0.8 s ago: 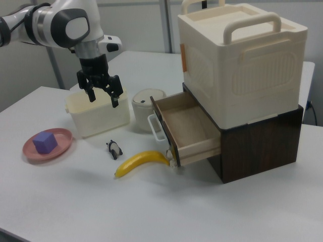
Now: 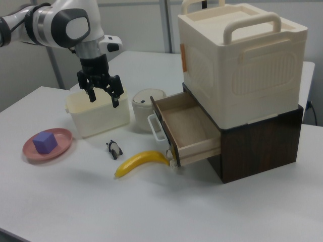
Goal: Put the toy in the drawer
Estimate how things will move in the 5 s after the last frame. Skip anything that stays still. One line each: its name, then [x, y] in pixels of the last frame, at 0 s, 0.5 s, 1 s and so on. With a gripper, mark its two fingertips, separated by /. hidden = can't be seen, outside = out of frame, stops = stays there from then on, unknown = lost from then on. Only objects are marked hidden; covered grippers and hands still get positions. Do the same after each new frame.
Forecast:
panda toy: [115, 149] [115, 149] [115, 149] [115, 149] [115, 149] [115, 149] [115, 149] [115, 149] [115, 149] [116, 149] [122, 127]
gripper: [116, 106]/[95, 101] [115, 108]/[94, 103] [115, 107]/[94, 103] [121, 104]/[93, 108] [115, 103]/[89, 111] [119, 114]/[96, 121] [122, 134]/[101, 142] [117, 143]/[99, 149] [119, 144]/[105, 149] [120, 145]/[111, 148] [122, 125]/[113, 129]

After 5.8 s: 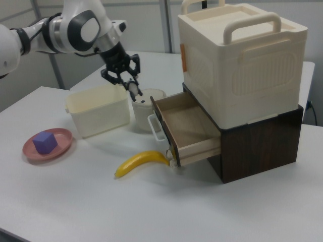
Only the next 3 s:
panda toy: [133, 90] [163, 107] [187, 121] stops
gripper: [138, 84]/[128, 89] [179, 99]/[169, 103] [194, 106]/[178, 113] [180, 83]/[156, 92] [116, 91]/[93, 88] [104, 102]/[83, 97] [114, 99]/[93, 95]

